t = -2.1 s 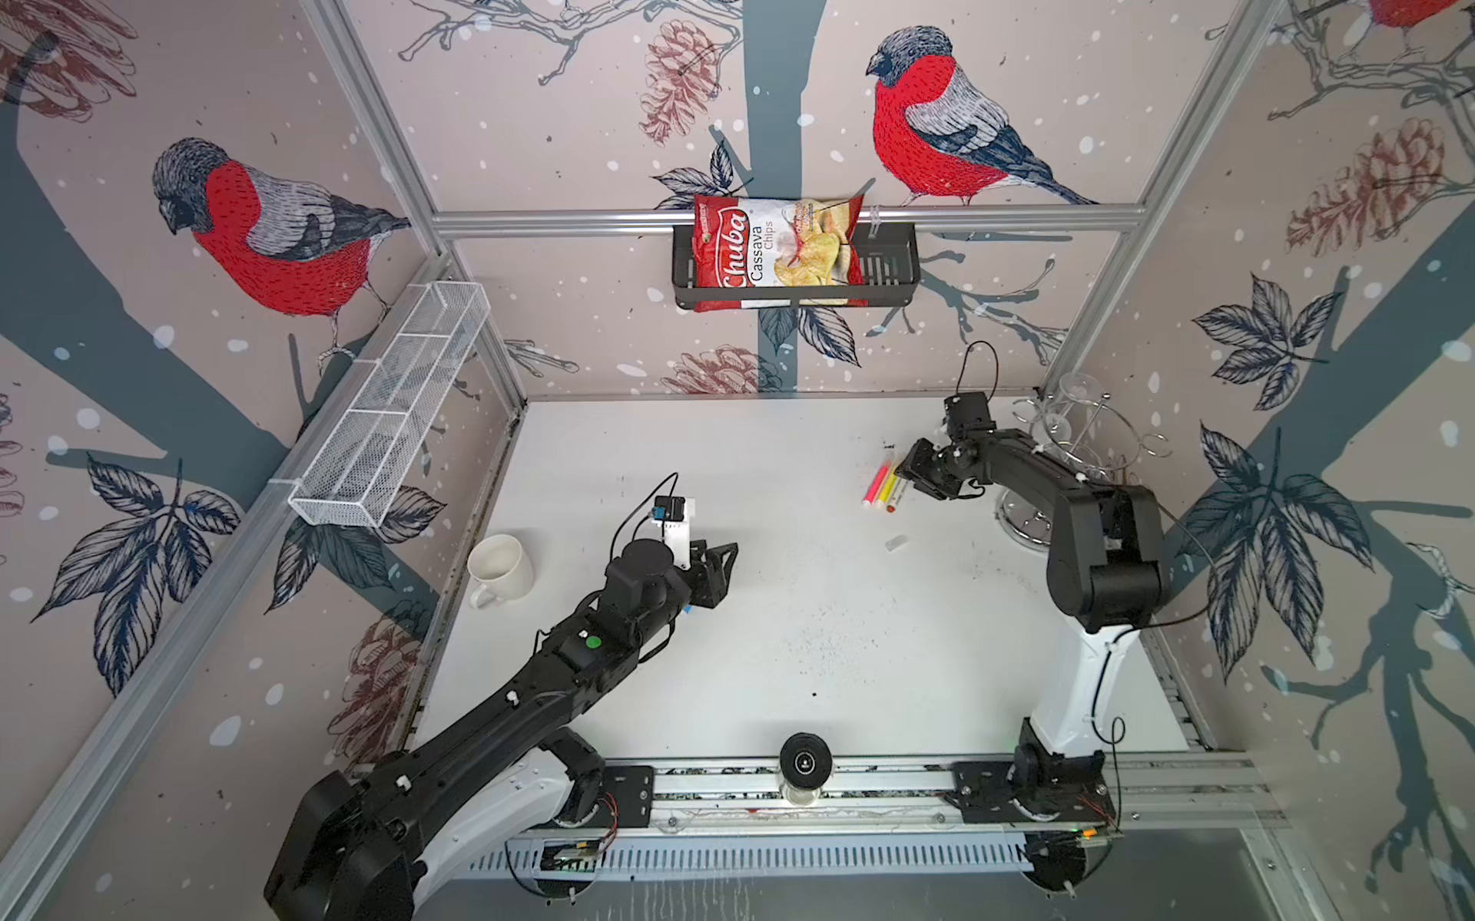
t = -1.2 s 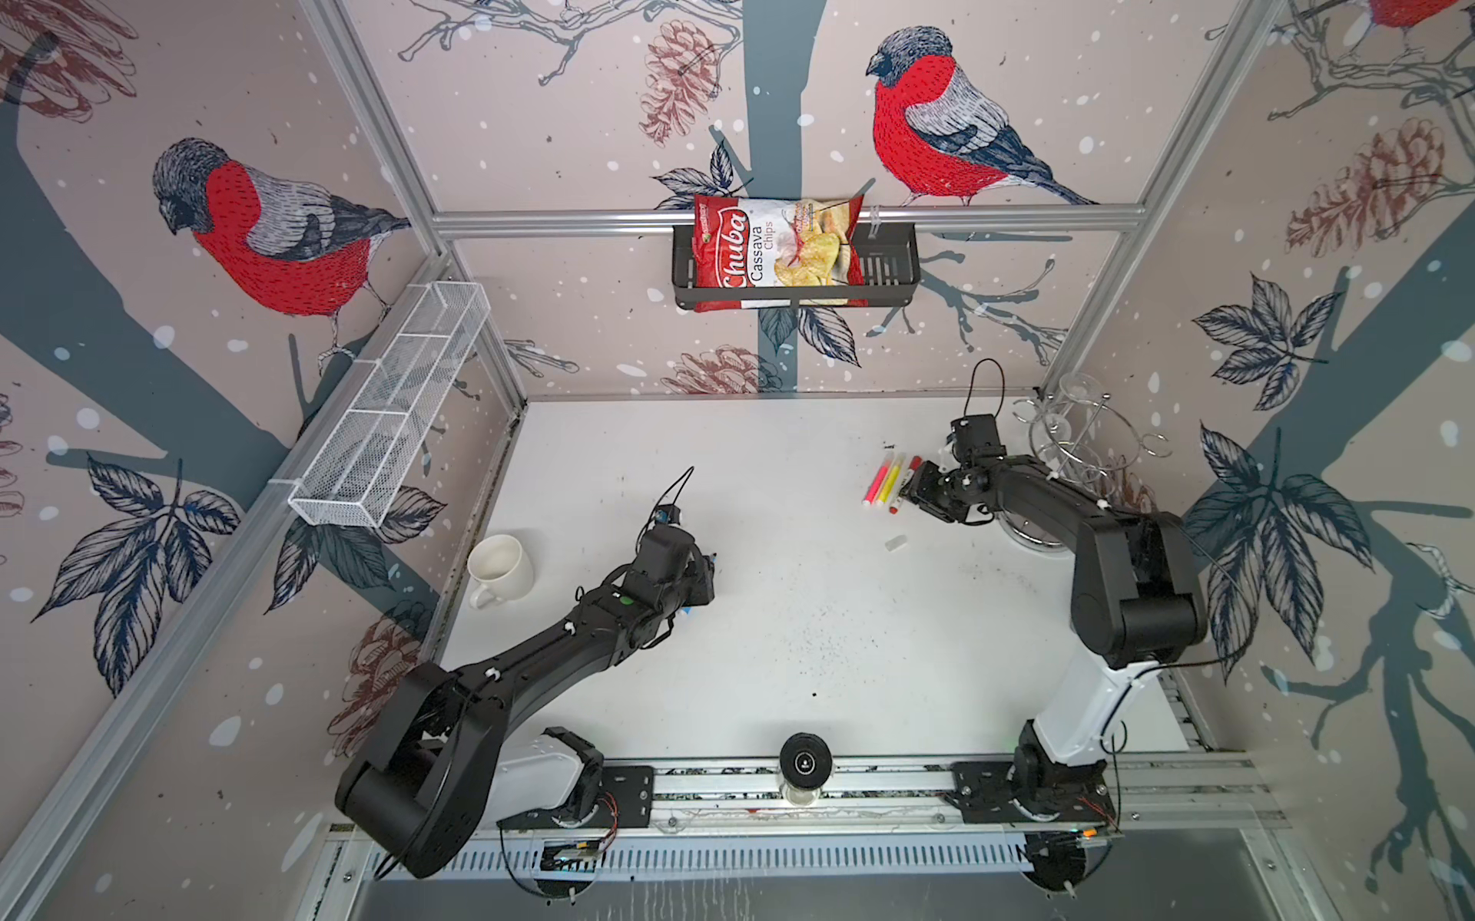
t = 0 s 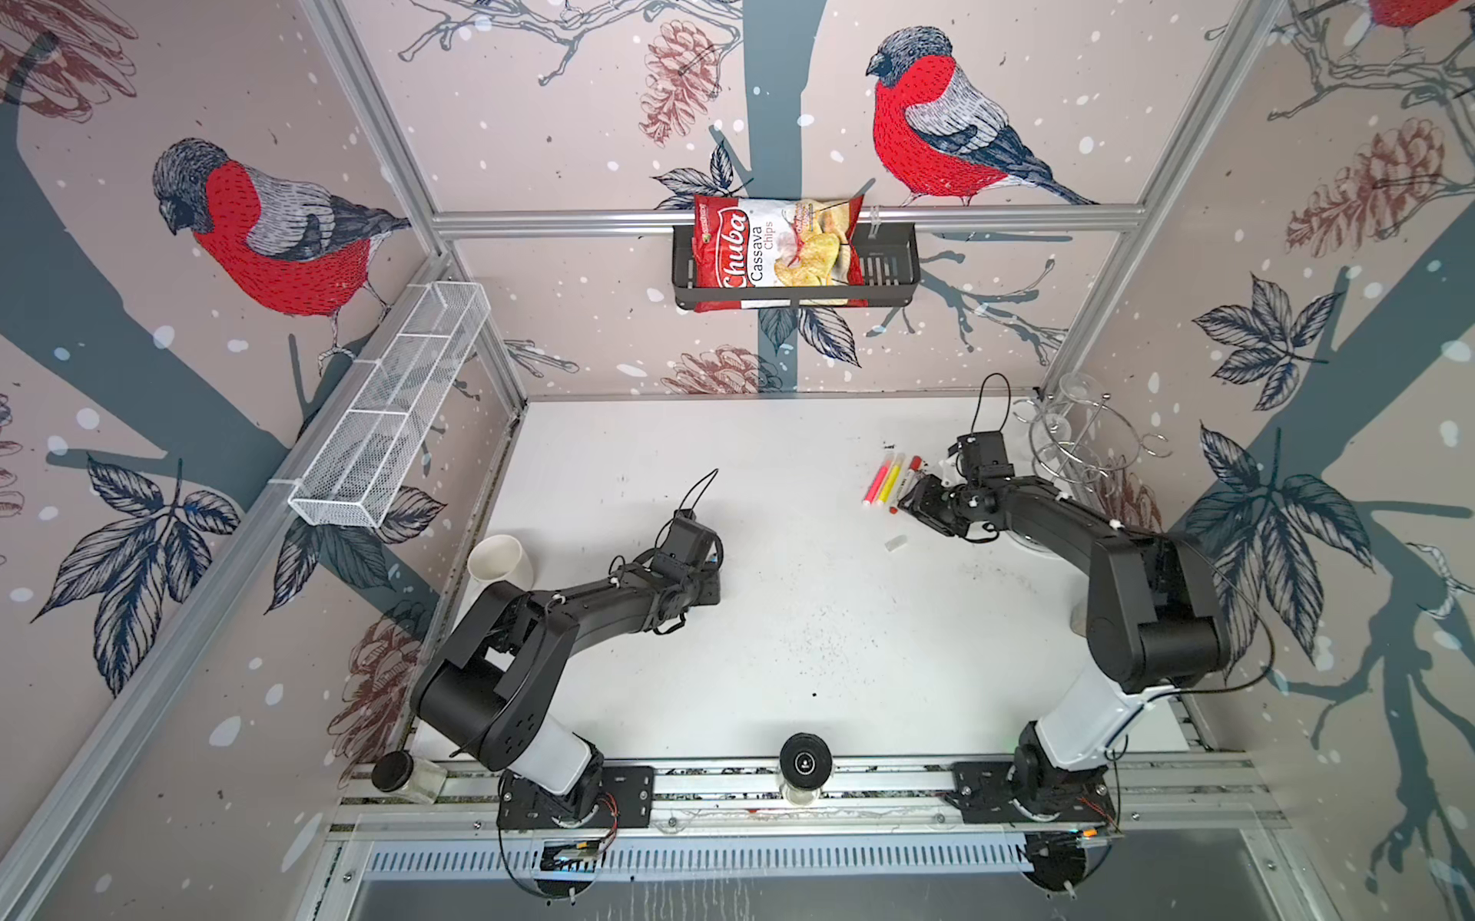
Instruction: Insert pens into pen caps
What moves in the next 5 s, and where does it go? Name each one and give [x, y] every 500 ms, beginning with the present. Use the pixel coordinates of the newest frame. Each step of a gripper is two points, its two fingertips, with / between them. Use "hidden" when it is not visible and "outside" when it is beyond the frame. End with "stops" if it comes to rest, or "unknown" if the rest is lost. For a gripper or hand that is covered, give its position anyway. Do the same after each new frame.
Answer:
blue highlighter pen: hidden [712, 589] [733, 583] [748, 565] [756, 564] [763, 566] [767, 566] [767, 566] [774, 554] [778, 543] [775, 540]
robot's left gripper: [694, 582]/[712, 581] [714, 581]/[720, 581] [732, 576]/[738, 577] [750, 557]/[755, 558] [759, 548]/[764, 550] [766, 551]/[771, 553] [769, 551]/[774, 553] [769, 551]/[774, 553] [771, 552]/[787, 561] [780, 558]/[794, 567] [785, 562]/[789, 564]
robot's right gripper: [898, 505]/[917, 516] [900, 500]/[918, 511] [883, 499]/[901, 509] [817, 513]/[834, 516] [785, 536]/[801, 532] [769, 541]/[782, 536] [761, 540]/[770, 538] [762, 539]/[767, 538] [774, 518]/[778, 517] stops

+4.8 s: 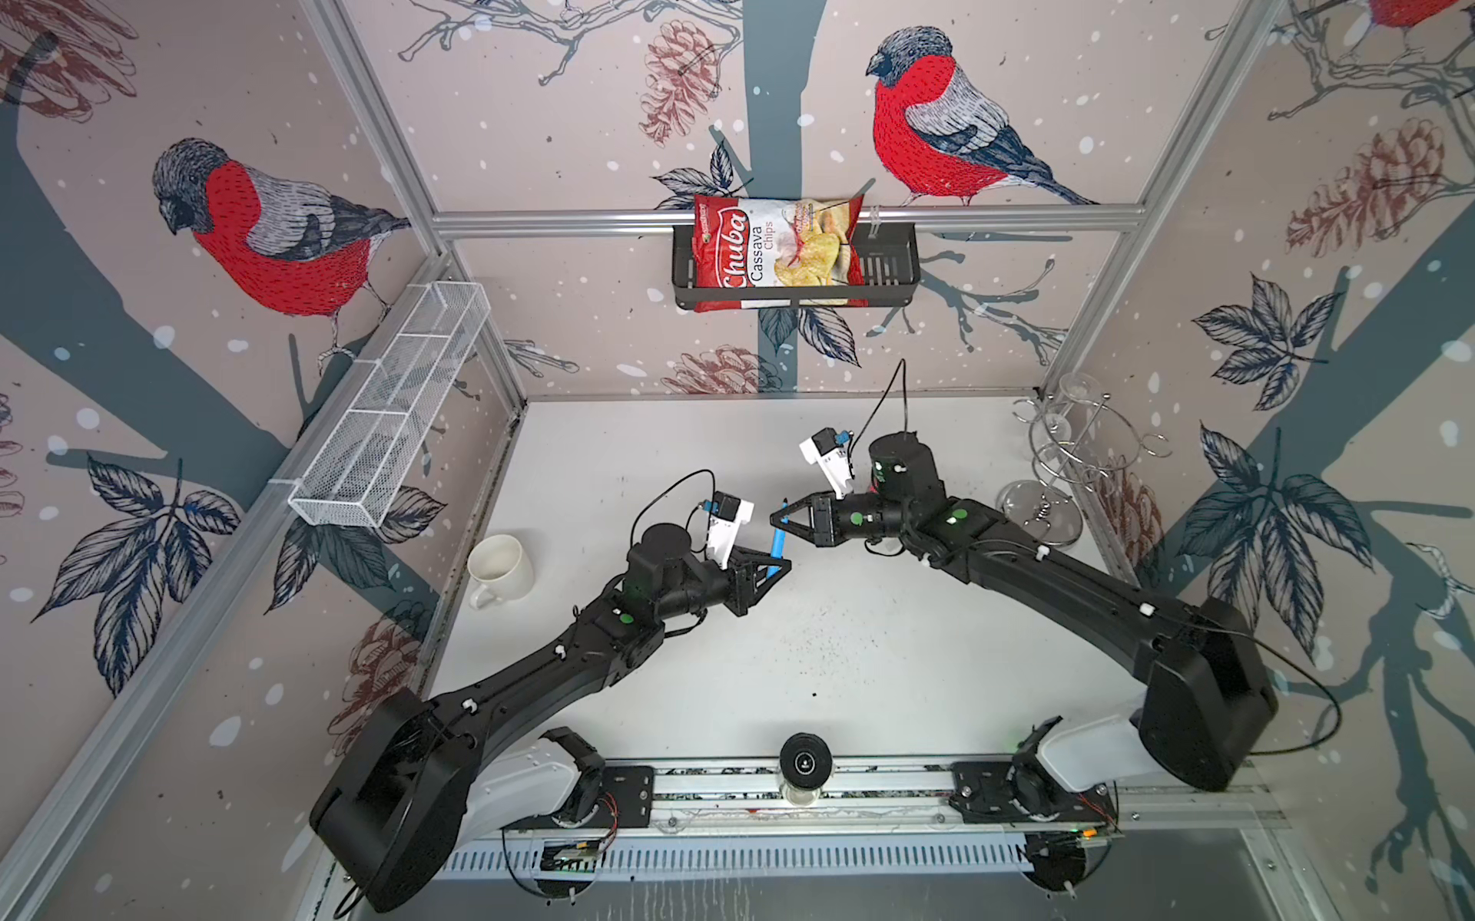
blue highlighter pen: [777, 541] [772, 538] [759, 535] [751, 533] [748, 532] [747, 532] [746, 534] [744, 536] [741, 533] stops
robot's left gripper: [784, 561]/[791, 566] [780, 560]/[786, 563] [764, 557]/[771, 560] [756, 554]/[763, 557] [755, 554]/[762, 557] [754, 553]/[760, 556] stops
robot's right gripper: [771, 520]/[776, 518] [770, 519]/[786, 513] [831, 479]/[869, 491] [897, 476]/[933, 518] [888, 505]/[921, 536] [885, 523]/[913, 547] [889, 536]/[910, 553] [891, 535]/[908, 547] [891, 539]/[907, 549] stops

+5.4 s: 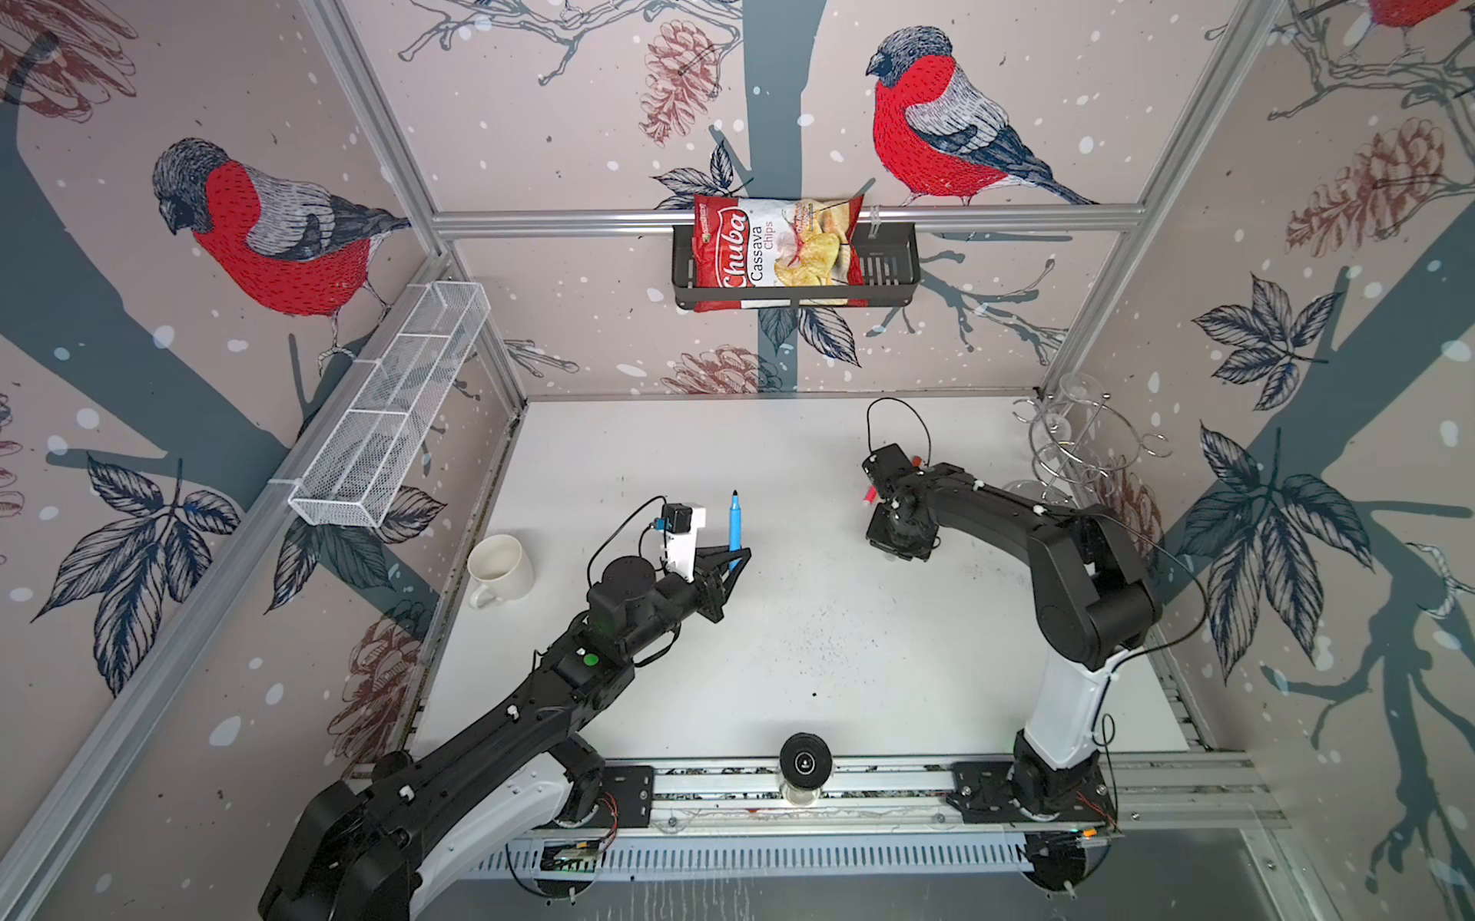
blue highlighter pen: [735, 527] [740, 532] [744, 535] [749, 536] [760, 539] [790, 550] [812, 557] stops
robot's left gripper: [743, 549]/[749, 552] [746, 552]/[753, 555] [753, 557]/[759, 560] [757, 558]/[764, 562] [760, 559]/[766, 562] [803, 574]/[808, 579] [817, 583]/[822, 589] [818, 579]/[822, 585] [816, 576]/[821, 582] stops
robot's right gripper: [888, 548]/[896, 551] [873, 525]/[882, 528] [859, 490]/[866, 493] [864, 479]/[871, 480] [884, 482]/[890, 483] [878, 466]/[883, 465] [847, 470]/[851, 468] [830, 481]/[833, 478] [820, 491]/[823, 488] [816, 497]/[819, 493] [812, 506]/[815, 502]

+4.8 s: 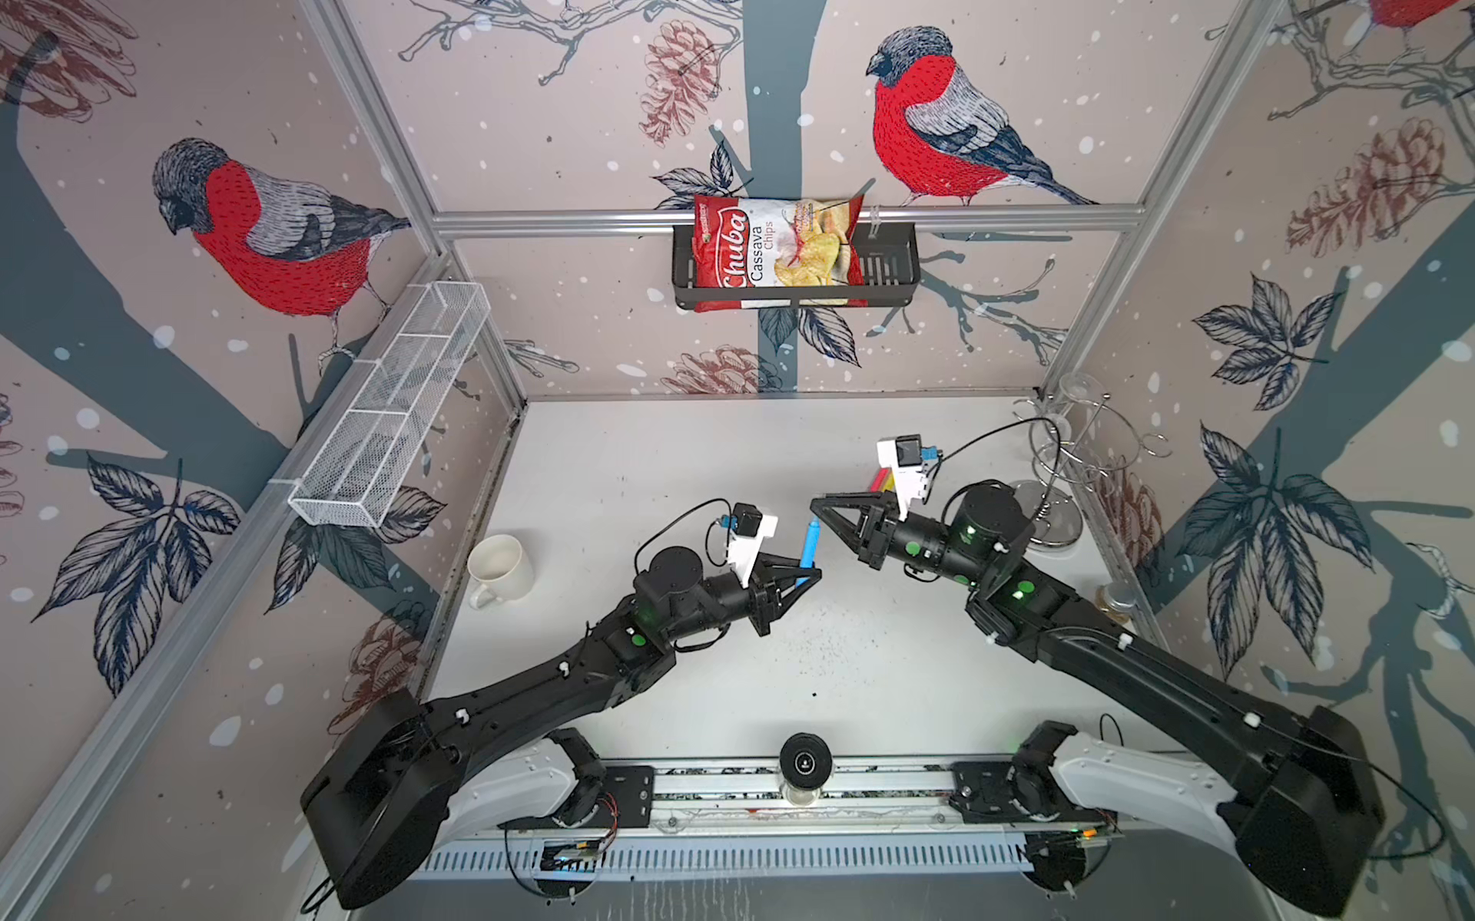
clear pen cap: [816, 507] [816, 511] [814, 513] [811, 509] [805, 502] [808, 504] [812, 512] [814, 513] [814, 520] [809, 530] [803, 543]
robot's left gripper: [815, 568]/[820, 574] [818, 569]/[822, 574] [820, 573]/[824, 579] [819, 570]/[822, 577] [814, 561]/[818, 568] [815, 562]/[818, 569] [819, 566]/[823, 573] [819, 567]/[823, 574] [818, 573]/[822, 580] [814, 581]/[818, 588] [804, 594]/[807, 601]
robot's right gripper: [813, 503]/[816, 500] [812, 510]/[815, 506] [811, 515]/[813, 510] [808, 533]/[810, 516] [814, 539]/[819, 514] [817, 504]/[828, 478] [790, 483]/[803, 458] [785, 487]/[788, 479] [785, 497]/[787, 491] [778, 509]/[781, 503] [775, 526]/[777, 521]

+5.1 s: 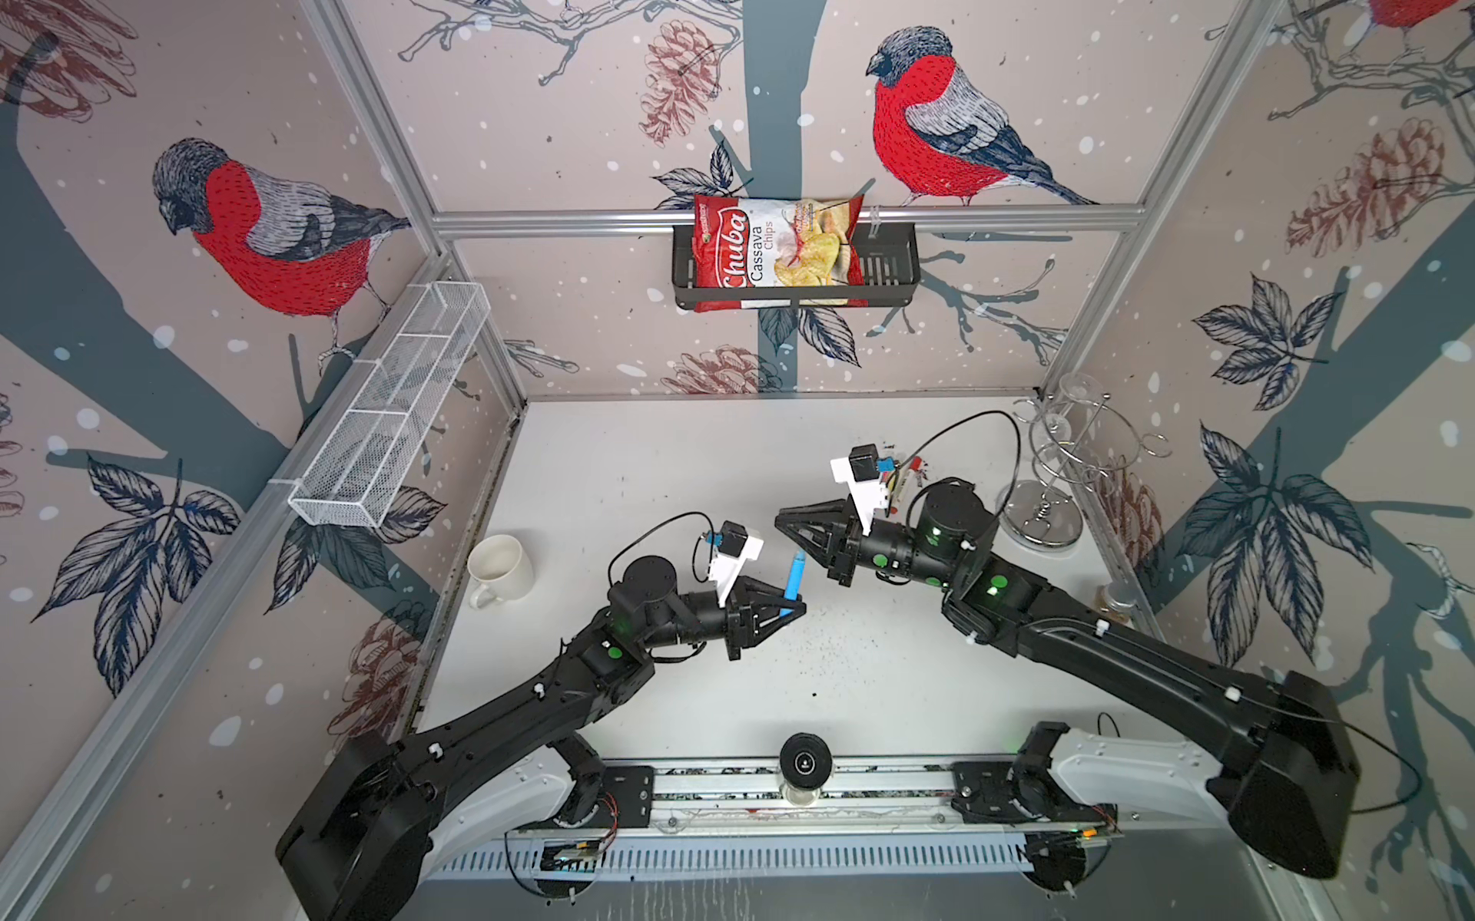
blue highlighter pen: [793, 578] [785, 558] [777, 539] [778, 538] [779, 536] [783, 535] [790, 525] [827, 496] [863, 496] [898, 502] [926, 502]
clear pen cap: [802, 546] [789, 524] [777, 502] [778, 501] [779, 500] [783, 498] [790, 488] [835, 459] hidden hidden hidden
robot's left gripper: [800, 595]/[803, 601] [798, 593]/[801, 599] [791, 558]/[795, 564] [788, 553]/[792, 559] [797, 558]/[800, 564] [796, 556]/[800, 562] [788, 549]/[799, 562] [776, 543]/[788, 556] stops
robot's right gripper: [775, 528]/[778, 522] [773, 523]/[776, 518] [777, 531]/[792, 506] [791, 537]/[804, 513] [769, 542]/[774, 529] [768, 535]/[771, 530] [777, 522]/[781, 517] [818, 475]/[824, 476] [860, 472]/[867, 475] [911, 497]/[918, 501] [922, 493]/[930, 497]

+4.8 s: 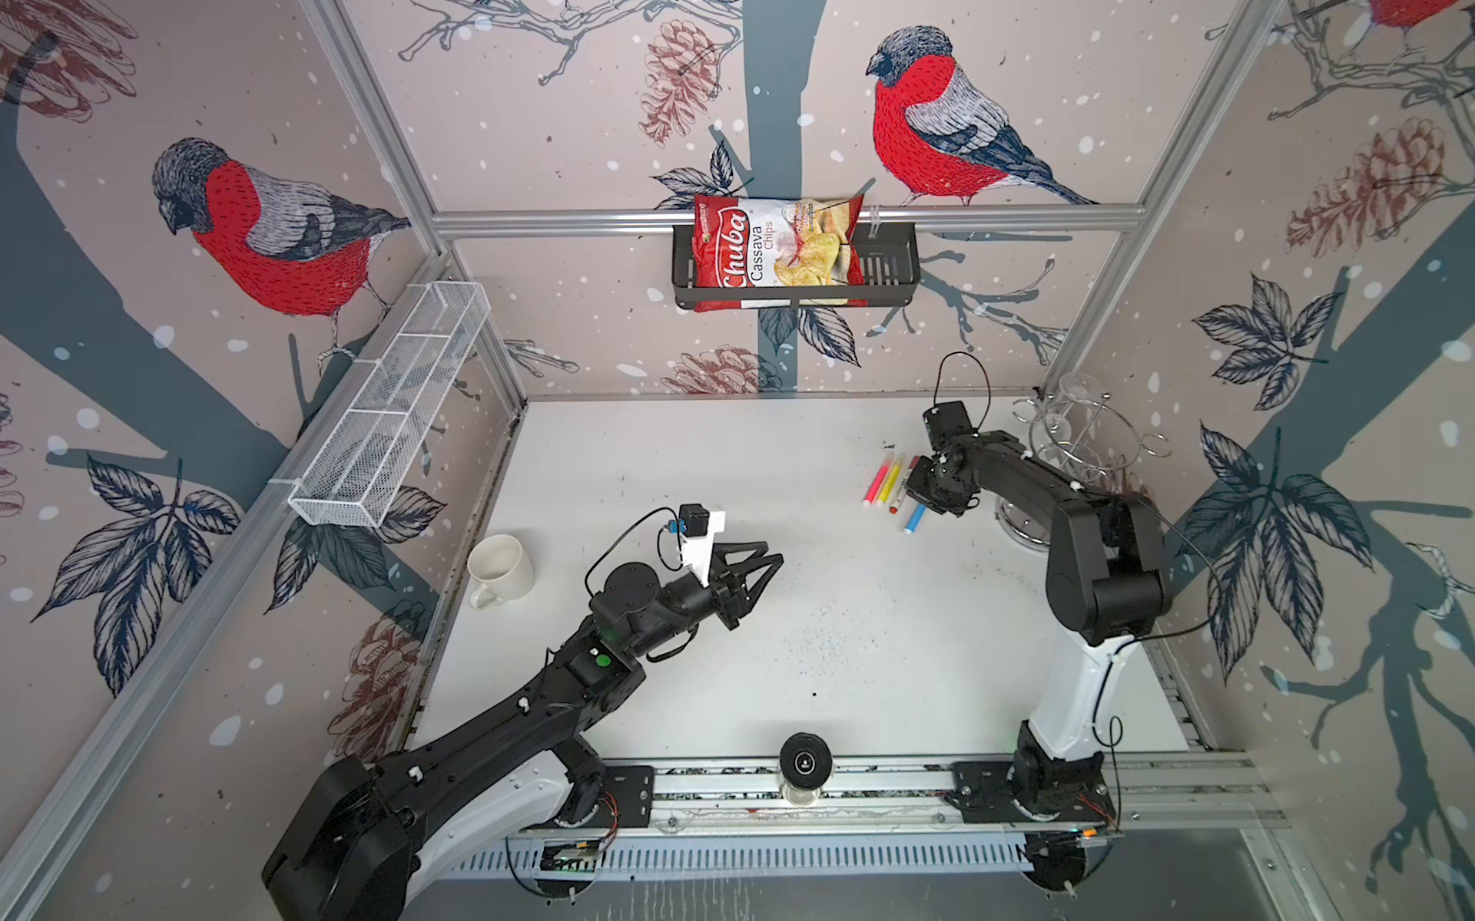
robot's left gripper: [768, 546]/[782, 558] [763, 545]/[777, 558] [759, 545]/[774, 557] [758, 545]/[772, 557] [756, 545]/[770, 558] [756, 544]/[770, 557] [752, 543]/[767, 557] [746, 541]/[762, 554] [720, 529]/[745, 543] [684, 522]/[722, 531] [619, 520]/[682, 519]
robot's right gripper: [919, 499]/[926, 503] [930, 485]/[937, 489] [928, 482]/[935, 486] [921, 483]/[928, 487] [913, 483]/[920, 487] [910, 484]/[918, 488] [909, 483]/[927, 492] [911, 459]/[930, 469] [896, 439]/[923, 449] [896, 440]/[947, 449] [924, 464]/[978, 471]

